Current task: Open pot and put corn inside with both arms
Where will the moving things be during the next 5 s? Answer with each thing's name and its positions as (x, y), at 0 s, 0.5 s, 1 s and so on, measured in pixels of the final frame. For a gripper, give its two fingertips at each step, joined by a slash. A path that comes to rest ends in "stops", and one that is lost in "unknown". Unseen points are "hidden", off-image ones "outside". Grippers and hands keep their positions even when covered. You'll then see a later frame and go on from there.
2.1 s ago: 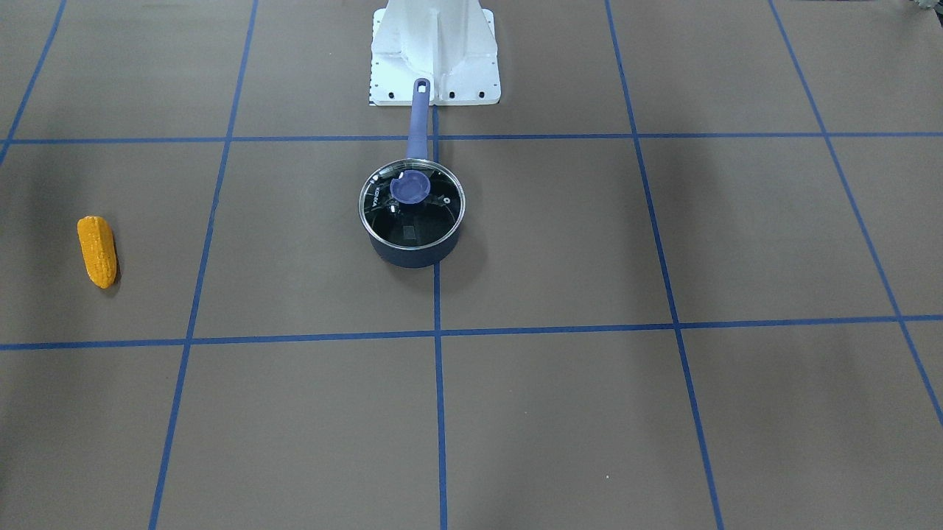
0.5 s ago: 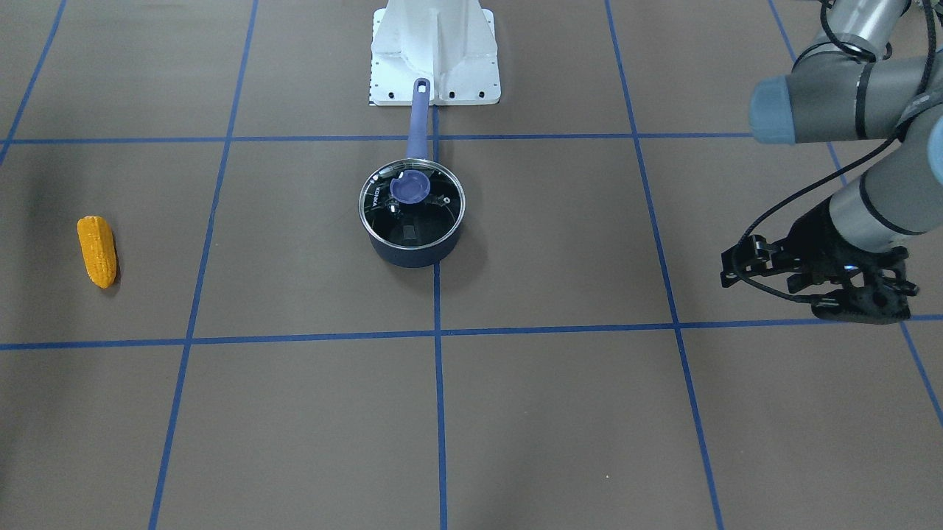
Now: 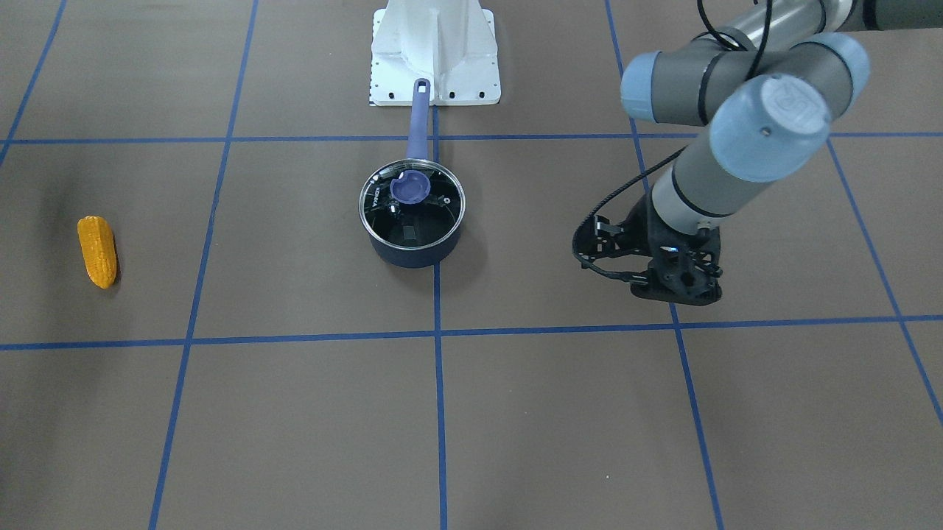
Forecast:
yellow corn cob: (97, 252) (97, 252) (97, 252) (97, 252) (97, 253) (97, 259) (96, 266) (97, 271) (98, 276) stops
robot's left gripper: (647, 273)/(586, 264) (564, 257)/(503, 242) (503, 237)/(445, 216) (478, 213)/(422, 191) (474, 207)/(419, 186) (476, 208)/(421, 186) (471, 205)/(416, 183) (446, 193)/(395, 170) (438, 196)/(390, 174) (436, 200)/(389, 178) (433, 205)/(390, 186)
robot's right gripper: outside (59, 238)/outside (88, 235)/(30, 251) (117, 229)/(62, 246) (118, 225)/(67, 241) (118, 229)/(91, 238) (113, 237)/(88, 246) (118, 253)/(93, 262) stops

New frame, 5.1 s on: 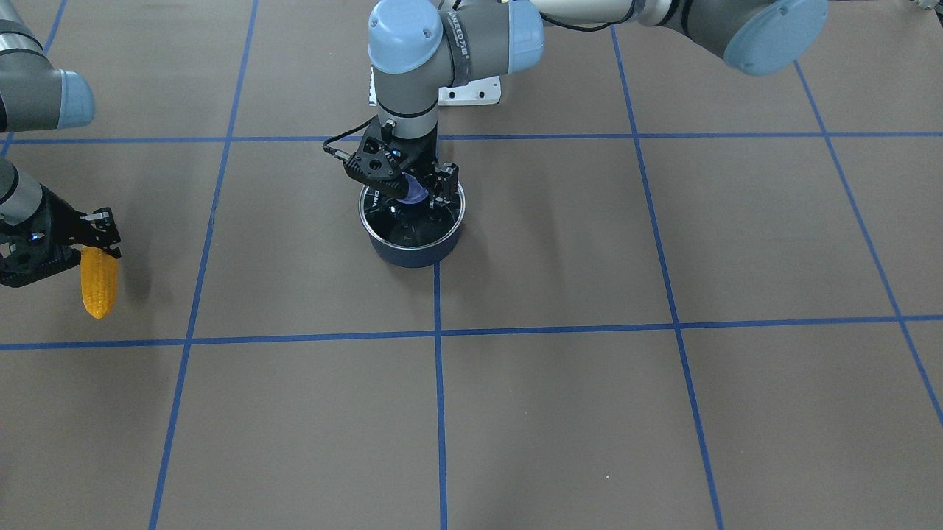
yellow corn cob: (99, 281) (101, 281) (152, 281) (208, 281) (322, 248) (371, 230) (410, 214) (408, 215) (399, 219) stops
glass lid with blue knob: (413, 203) (410, 203) (429, 217) (450, 232) (549, 275) (626, 299) (699, 321) (739, 305) (745, 282) (735, 266) (725, 262)
robot's left gripper: (432, 206)/(390, 186) (426, 202)/(392, 186) (426, 201)/(393, 185) (467, 227)/(432, 210) (572, 272)/(534, 252) (671, 303)/(631, 280) (735, 325)/(694, 302) (767, 314)/(729, 292) (781, 277)/(745, 257) (769, 266)/(735, 247) (744, 262)/(713, 244)
robot's right gripper: (118, 256)/(93, 266) (120, 256)/(95, 266) (133, 260)/(107, 270) (224, 254)/(199, 264) (341, 222)/(316, 232) (418, 188)/(394, 197) (431, 176)/(409, 185) (437, 161)/(389, 184) (415, 181)/(362, 203) (358, 213)/(303, 237) (339, 222)/(284, 246)

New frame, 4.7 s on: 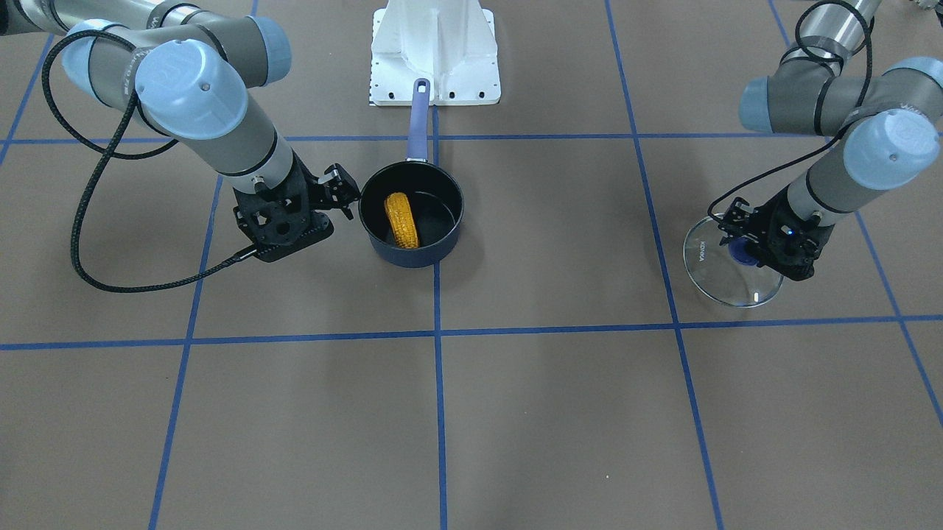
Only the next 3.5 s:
glass lid with blue knob: (732, 261) (721, 263) (713, 265) stops
robot's left gripper: (756, 263)/(723, 244) (742, 263)/(711, 244) (751, 263)/(706, 236) (858, 273)/(800, 249) outside/(923, 242) outside outside outside
robot's right gripper: (348, 218)/(293, 243) (336, 223)/(281, 247) (331, 225)/(276, 250) (255, 260)/(193, 282) (59, 314)/outside outside outside outside

